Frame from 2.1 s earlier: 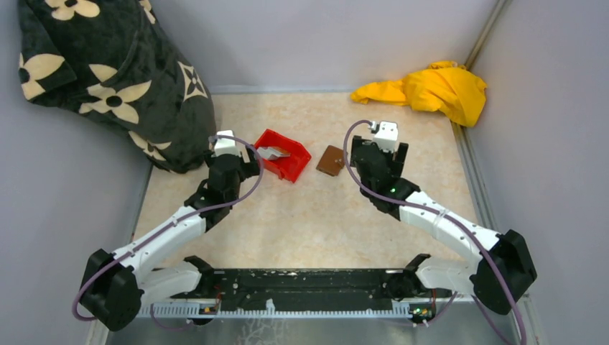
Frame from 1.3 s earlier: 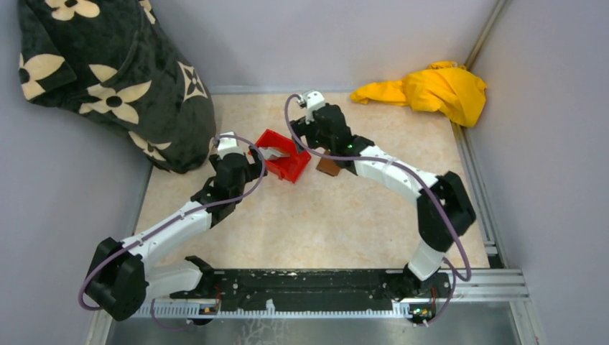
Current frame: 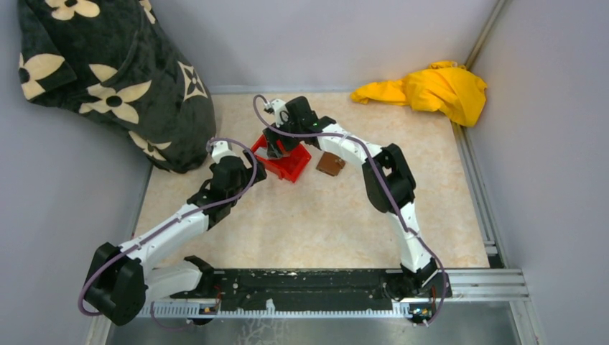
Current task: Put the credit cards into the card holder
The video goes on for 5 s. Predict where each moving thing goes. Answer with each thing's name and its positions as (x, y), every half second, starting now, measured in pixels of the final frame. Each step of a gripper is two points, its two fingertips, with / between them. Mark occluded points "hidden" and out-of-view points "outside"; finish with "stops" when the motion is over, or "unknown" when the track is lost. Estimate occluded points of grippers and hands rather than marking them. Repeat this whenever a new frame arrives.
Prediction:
gold credit card: hidden hidden hidden (281, 152) (281, 152) (281, 152) (286, 150) hidden hidden (287, 158) (289, 162)
robot's left gripper: (240, 173)/(262, 163) (240, 173)/(261, 163) (240, 173)/(261, 164) (241, 173)/(262, 164) (241, 174)/(262, 164) (241, 173)/(262, 164) (241, 166)/(262, 156) (248, 148)/(264, 135) (283, 160)/(290, 143) (288, 165)/(292, 149) (290, 162)/(292, 152)
robot's right gripper: (269, 154)/(281, 144) (271, 155)/(282, 147) (271, 153)/(278, 149) (275, 151)/(276, 150) (275, 150)/(276, 149) (276, 147)/(277, 147) (280, 144)/(280, 144) (298, 138)/(298, 138) (296, 157)/(296, 157) (293, 157)/(293, 157) (289, 164)/(289, 164)

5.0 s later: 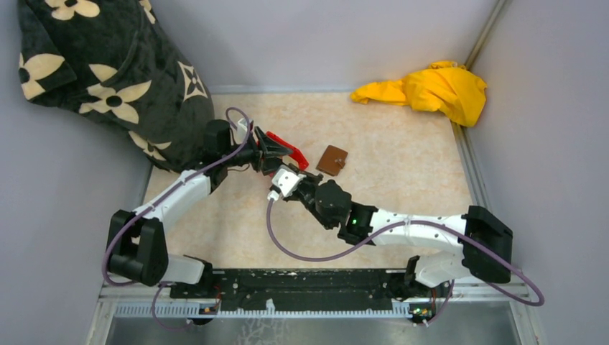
gold credit card: (289, 162) (292, 163) (294, 162) (294, 160) (290, 157) (293, 156) (300, 158) (304, 157) (309, 157) (319, 159) (329, 156)
robot's left gripper: (289, 163)/(292, 152) (290, 161)/(291, 155) (291, 158)/(291, 158) (290, 158)/(290, 158) (286, 153)/(286, 153) (291, 151)/(291, 151) (298, 155)/(298, 155) (302, 154)/(302, 154) (306, 155)/(306, 155) (304, 158)/(307, 153) (311, 159)/(318, 155)
robot's right gripper: (289, 163)/(289, 163) (290, 167)/(290, 167) (289, 169)/(289, 169) (294, 184)/(306, 172) (304, 172)/(324, 163) (320, 147)/(334, 149) (307, 154)/(316, 157) (307, 156)/(315, 158) (306, 157)/(308, 158) (316, 160)/(316, 160) (326, 148)/(326, 148)

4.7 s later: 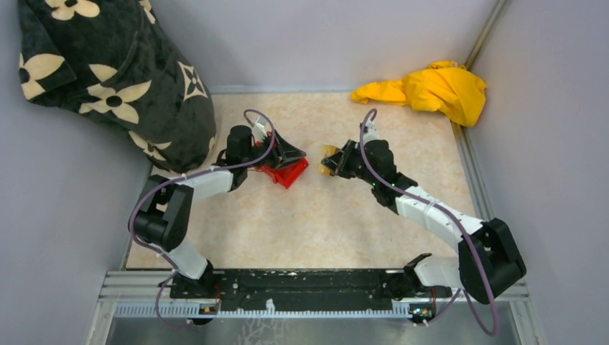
gold credit card: (328, 160) (330, 153) (333, 156) (340, 158) (347, 161) stops
robot's left gripper: (301, 159)/(306, 154) (312, 166)/(319, 163) (308, 176)/(317, 174) (306, 169)/(316, 167) (309, 161)/(319, 158) stops
robot's right gripper: (324, 160)/(324, 160) (330, 153)/(330, 153) (331, 155)/(331, 155) (340, 158)/(340, 158) (351, 163)/(351, 163) (353, 166)/(353, 166) (350, 165)/(350, 165) (346, 163)/(346, 163) stops

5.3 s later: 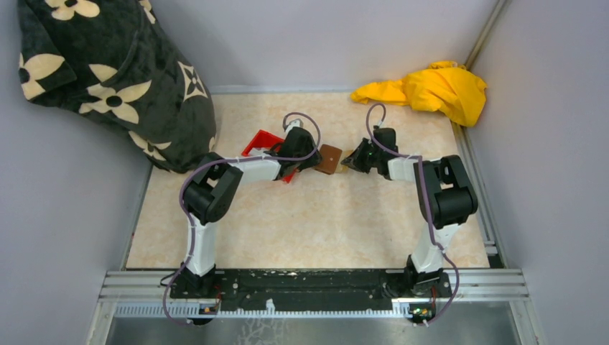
robot's left gripper: (312, 161)/(321, 158) (314, 160)/(323, 157) (314, 160)/(323, 157) (315, 160)/(323, 157) (315, 160)/(323, 157) (315, 160)/(323, 157) (315, 160)/(323, 157) (315, 161)/(324, 157) (317, 161)/(325, 158) (319, 163)/(327, 160) (329, 161)/(336, 159)

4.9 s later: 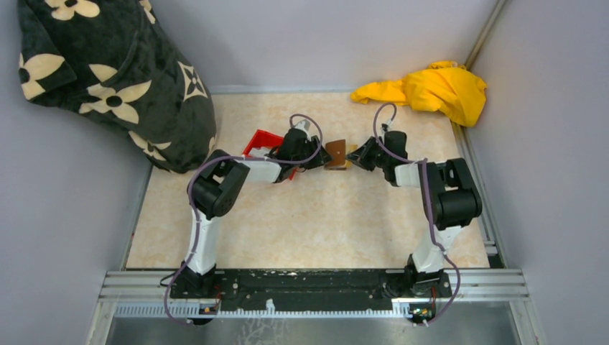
gold credit card: (349, 157) (358, 160) (358, 160) (358, 159) (353, 158) (347, 156) (341, 156) (334, 160) (326, 164) stops
brown leather card holder: (335, 154) (347, 155) (345, 158) (344, 160) (340, 160) (336, 161) (332, 162) (325, 167) (317, 171) stops
robot's left gripper: (327, 162)/(334, 160) (340, 161)/(347, 160) (340, 165)/(349, 164) (334, 169)/(344, 167) (333, 170)/(342, 167) (329, 173)/(338, 168) (325, 176)/(334, 170) (317, 183)/(327, 176) (309, 189)/(319, 183) (308, 190)/(318, 183) (307, 185)/(318, 178)
robot's right gripper: (345, 157)/(345, 157) (354, 162)/(354, 162) (357, 163)/(357, 163) (354, 160)/(354, 160) (350, 158)/(350, 158) (344, 158)/(344, 158) (338, 159)/(338, 159) (331, 163)/(331, 163) (325, 168)/(325, 168) stops

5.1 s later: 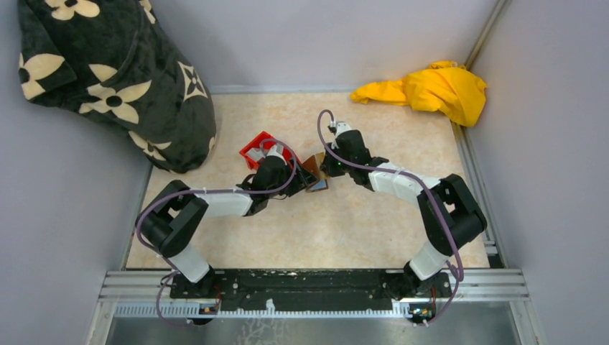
red plastic bin: (270, 156) (270, 156) (270, 156) (270, 156) (270, 156) (269, 154) (266, 147) stops
gold credit card: (322, 165) (321, 165) (319, 164) (322, 168) (325, 171) (328, 173) (329, 176) stops
robot's left gripper: (307, 184)/(318, 178) (299, 189)/(308, 185) (292, 197)/(301, 193) (291, 197)/(301, 193) (282, 197)/(291, 193) (282, 191)/(293, 187) (283, 176)/(294, 172) (290, 176)/(301, 173) (293, 182)/(303, 180) (290, 187)/(299, 183) (290, 187)/(299, 183)
robot's right gripper: (321, 167)/(321, 167) (319, 166)/(319, 166) (316, 163)/(316, 163) (320, 168)/(320, 168) (324, 171)/(324, 171) (327, 175)/(327, 175) (330, 179)/(330, 179) (328, 179)/(328, 179) stops

